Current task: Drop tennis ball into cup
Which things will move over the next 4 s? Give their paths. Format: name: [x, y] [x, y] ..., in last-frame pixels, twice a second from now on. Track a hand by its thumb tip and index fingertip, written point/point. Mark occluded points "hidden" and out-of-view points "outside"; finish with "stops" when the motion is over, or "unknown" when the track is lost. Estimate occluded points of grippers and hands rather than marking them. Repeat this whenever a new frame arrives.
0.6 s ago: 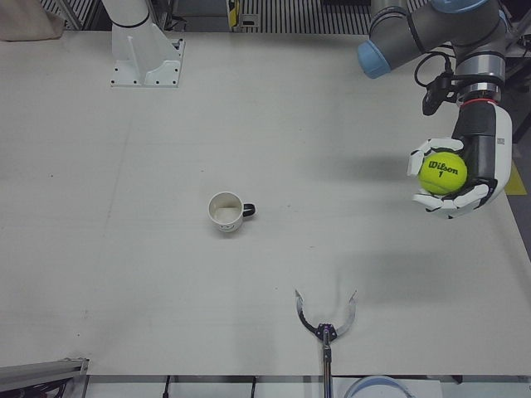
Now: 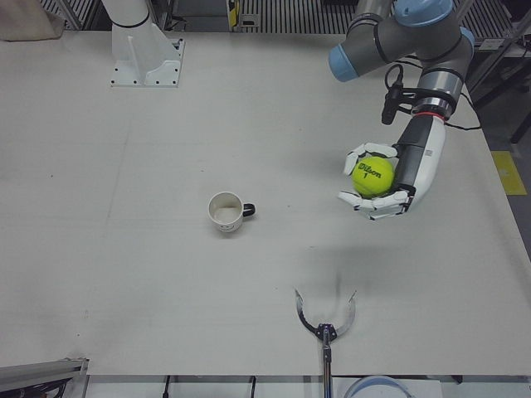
yellow tennis ball: [373, 177] [321, 174] [273, 173] [259, 175] [244, 176] [230, 178] [224, 179] [221, 185] [223, 205]
metal reacher grabber tool: [326, 336] [374, 360] [417, 381] hidden hidden hidden hidden hidden hidden
white five-fingered robot hand: [346, 172]/[339, 195] [299, 169]/[290, 189] [255, 166]/[243, 185] [242, 167]/[228, 190] [228, 169]/[213, 195] [215, 170]/[197, 200] [208, 170]/[194, 217] [203, 169]/[193, 229] [201, 167]/[196, 233]

